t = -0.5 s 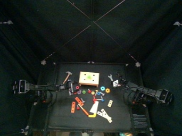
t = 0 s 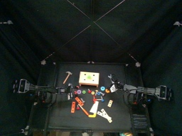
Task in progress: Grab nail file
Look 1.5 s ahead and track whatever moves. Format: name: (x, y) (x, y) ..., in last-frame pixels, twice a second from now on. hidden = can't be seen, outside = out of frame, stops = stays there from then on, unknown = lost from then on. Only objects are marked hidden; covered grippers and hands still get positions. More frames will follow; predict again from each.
robot's left gripper: (78, 92) (79, 105) (83, 110) (85, 111)

